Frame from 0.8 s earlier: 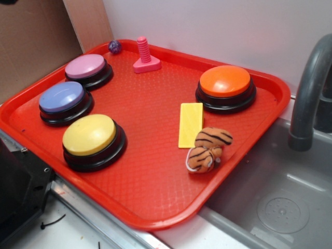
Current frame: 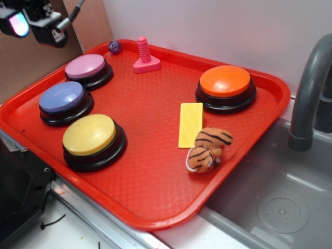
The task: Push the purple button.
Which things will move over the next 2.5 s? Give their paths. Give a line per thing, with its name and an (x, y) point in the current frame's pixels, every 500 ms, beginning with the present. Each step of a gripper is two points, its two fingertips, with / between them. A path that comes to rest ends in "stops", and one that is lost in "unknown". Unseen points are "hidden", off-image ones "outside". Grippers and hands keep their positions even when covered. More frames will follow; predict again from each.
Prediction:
robot's right gripper: (23, 32)/(54, 40) (42, 68)/(70, 76) (56, 84)/(81, 93) (54, 82)/(79, 92) (47, 54)/(73, 63) (45, 42)/(71, 51)

